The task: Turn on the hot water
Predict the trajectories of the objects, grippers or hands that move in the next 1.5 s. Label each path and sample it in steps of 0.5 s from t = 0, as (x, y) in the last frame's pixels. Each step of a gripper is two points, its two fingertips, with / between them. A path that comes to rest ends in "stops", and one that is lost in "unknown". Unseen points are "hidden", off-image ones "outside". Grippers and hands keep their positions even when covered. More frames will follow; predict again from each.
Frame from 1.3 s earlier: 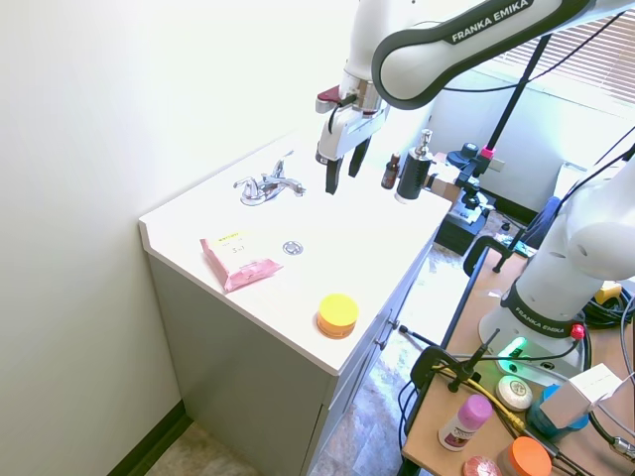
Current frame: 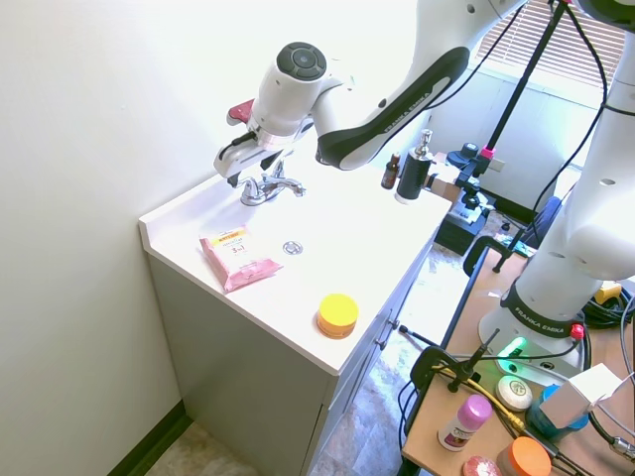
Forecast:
robot gripper: (235, 186)/(264, 169) (228, 181)/(258, 164) (240, 185)/(270, 169) (254, 189)/(283, 174)

